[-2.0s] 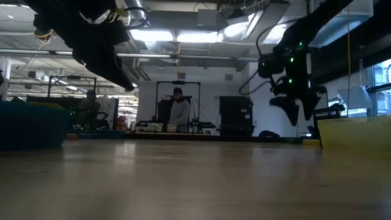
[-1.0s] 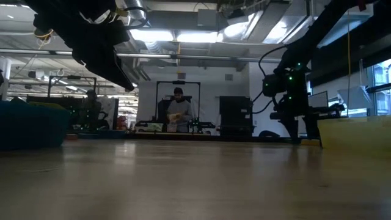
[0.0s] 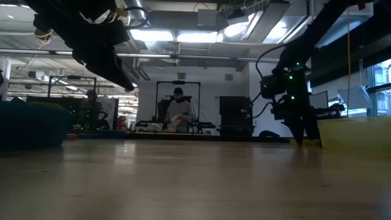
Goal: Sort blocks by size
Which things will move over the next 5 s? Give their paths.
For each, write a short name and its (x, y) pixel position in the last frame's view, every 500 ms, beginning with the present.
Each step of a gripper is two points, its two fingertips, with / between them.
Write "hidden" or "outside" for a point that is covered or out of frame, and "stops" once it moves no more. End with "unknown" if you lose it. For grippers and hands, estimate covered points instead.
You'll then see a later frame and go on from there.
yellow block: (305, 143) (304, 143) (305, 142) (304, 123) hidden hidden hidden hidden hidden hidden hidden
robot's right gripper: (300, 144)/(311, 141) (301, 146)/(308, 144) (302, 145)/(307, 144) (302, 126)/(307, 126) (317, 102)/(323, 104) (350, 95)/(357, 97) (341, 103)/(350, 105) (283, 94)/(296, 96) (287, 123)/(301, 120) (284, 137)/(298, 135) (282, 137)/(295, 135)

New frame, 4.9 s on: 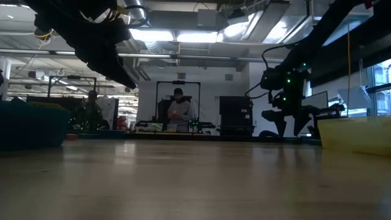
long dark grey-green block: (293, 141) (293, 141) (287, 142) (286, 142) (286, 142) (289, 139) (303, 120) (327, 102) (350, 107) hidden hidden
robot's right gripper: (282, 137)/(295, 135) (277, 140)/(291, 139) (273, 138)/(285, 138) (281, 140)/(294, 139) (283, 146)/(293, 145) (286, 144)/(291, 144) (298, 123)/(303, 123) (328, 99)/(335, 100) (354, 98)/(363, 100) (350, 121)/(361, 124) (315, 97)/(329, 104)

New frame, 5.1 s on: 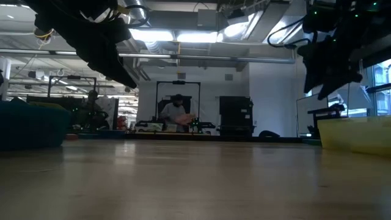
long dark green block: (315, 142) (315, 142) (315, 142) (315, 142) (315, 142) (315, 142) (313, 142) (305, 142) stops
robot's right gripper: (307, 93)/(321, 100) (310, 120)/(320, 119) (309, 133)/(311, 132) (310, 132)/(310, 131) (314, 128)/(314, 128) (319, 134)/(320, 134) (316, 141)/(316, 141) (290, 134)/(290, 134) (302, 134)/(303, 132) (302, 142)/(302, 137) (299, 145)/(300, 142)

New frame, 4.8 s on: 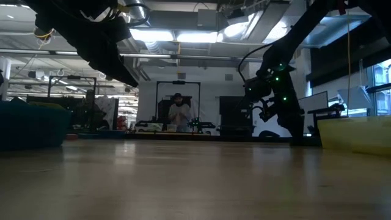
long dark green block: (305, 142) (305, 142) (302, 135) (297, 113) (313, 96) (341, 100) hidden hidden hidden hidden hidden
robot's right gripper: (301, 145)/(302, 141) (299, 144)/(299, 143) (299, 142)/(299, 141) (285, 118)/(286, 117) (301, 88)/(302, 89) (338, 107)/(339, 107) (349, 120)/(352, 119) (297, 89)/(305, 89) (294, 106)/(301, 102) (316, 127)/(316, 126) (319, 135)/(319, 135)

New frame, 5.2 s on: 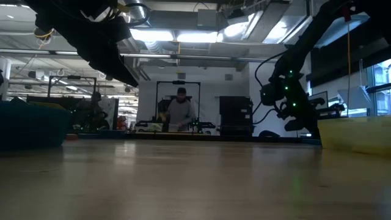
long dark blue block: (316, 141) (316, 141) (316, 141) (317, 142) (318, 142) (318, 142) (318, 142) (318, 142) (319, 133) (322, 102) (333, 97)
robot's right gripper: (318, 135)/(318, 135) (316, 137)/(316, 136) (313, 141)/(313, 140) (303, 143)/(304, 143) (309, 126)/(310, 125) (313, 139)/(311, 134) (319, 144)/(317, 141) (318, 144)/(317, 142) (316, 134)/(316, 133) (317, 101)/(319, 101) (347, 97)/(350, 98)

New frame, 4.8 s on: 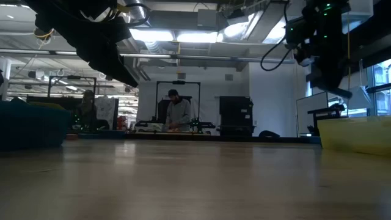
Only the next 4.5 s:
long dark blue block: (331, 87) (338, 112) hidden hidden hidden hidden hidden hidden hidden hidden
blue block: (112, 134) (112, 134) (112, 134) (112, 134) (112, 134) (112, 134) (112, 134) (112, 134) (118, 136) (125, 138)
robot's left gripper: (136, 86)/(134, 85) (136, 86)/(134, 84) (137, 85)/(135, 83) (126, 83)/(131, 84) (125, 87)/(130, 90) (122, 104)/(127, 107) (116, 115)/(121, 118) (110, 123)/(115, 128) (123, 132)/(127, 134) (134, 128)/(132, 128)
robot's right gripper: (331, 89)/(335, 90) (351, 111)/(354, 112) (316, 94)/(323, 99) (237, 50)/(241, 57) (224, 15)/(227, 25) (215, 26)/(217, 35) (215, 27)/(218, 35) stops

